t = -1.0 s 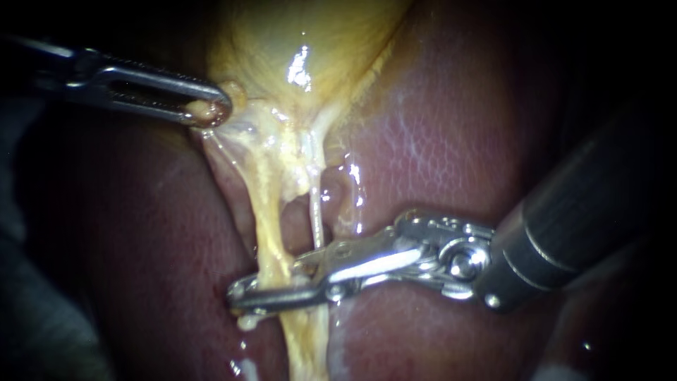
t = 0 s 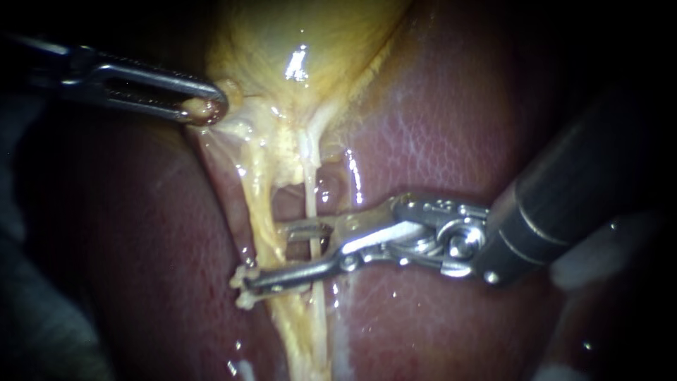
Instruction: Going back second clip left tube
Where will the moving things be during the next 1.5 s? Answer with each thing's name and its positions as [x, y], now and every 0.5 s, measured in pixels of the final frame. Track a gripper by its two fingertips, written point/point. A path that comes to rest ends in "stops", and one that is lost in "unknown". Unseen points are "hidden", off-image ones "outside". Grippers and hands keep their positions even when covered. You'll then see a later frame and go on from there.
right gripper: [255, 233]/[244, 284] [308, 206]/[300, 265] [378, 181]/[375, 250] [411, 170]/[410, 242]

